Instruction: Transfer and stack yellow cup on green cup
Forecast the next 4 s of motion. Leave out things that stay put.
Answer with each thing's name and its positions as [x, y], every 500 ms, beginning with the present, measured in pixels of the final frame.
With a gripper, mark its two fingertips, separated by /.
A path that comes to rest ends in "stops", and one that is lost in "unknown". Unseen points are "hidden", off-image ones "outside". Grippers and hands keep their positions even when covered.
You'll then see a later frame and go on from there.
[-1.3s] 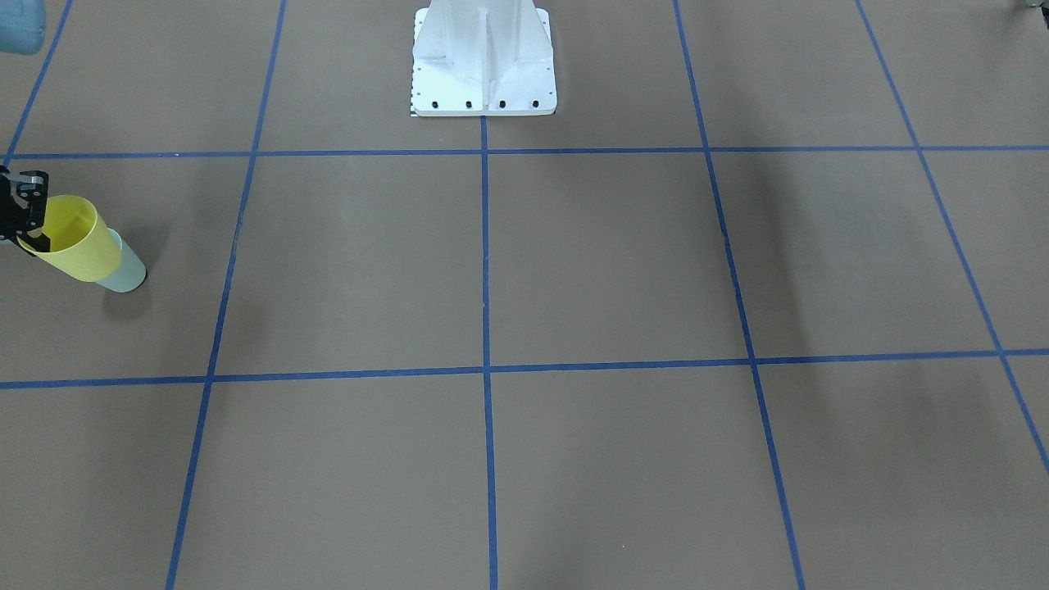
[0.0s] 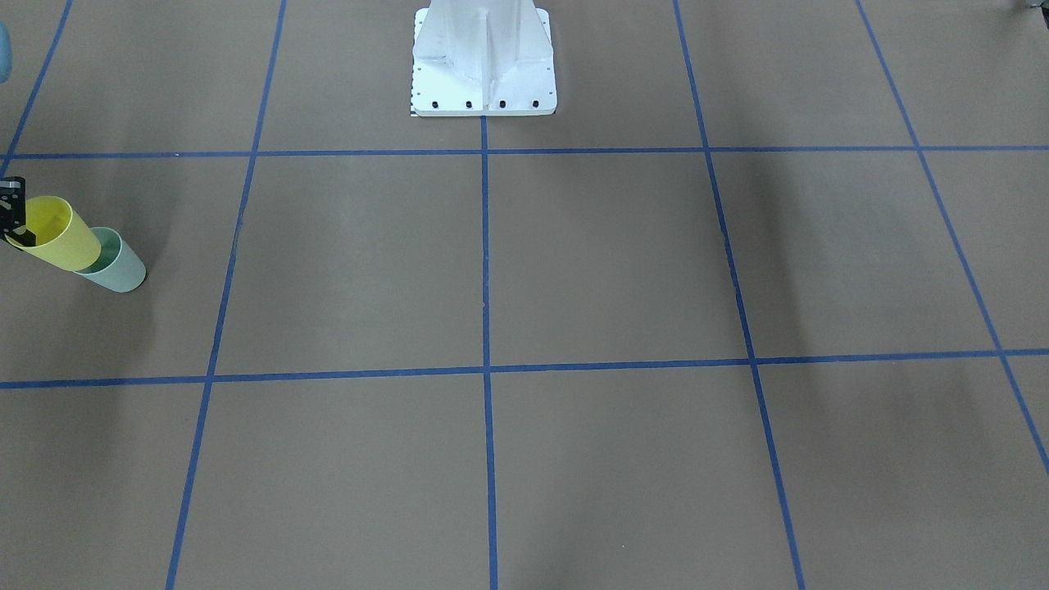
yellow cup: [57, 234] [66, 233] [75, 232] [89, 246] [98, 254] stops
robot's right gripper: [32, 245]/[30, 246] [43, 243]/[40, 244] [50, 242]/[48, 243] [59, 240]/[40, 246] [47, 237]/outside outside outside stops

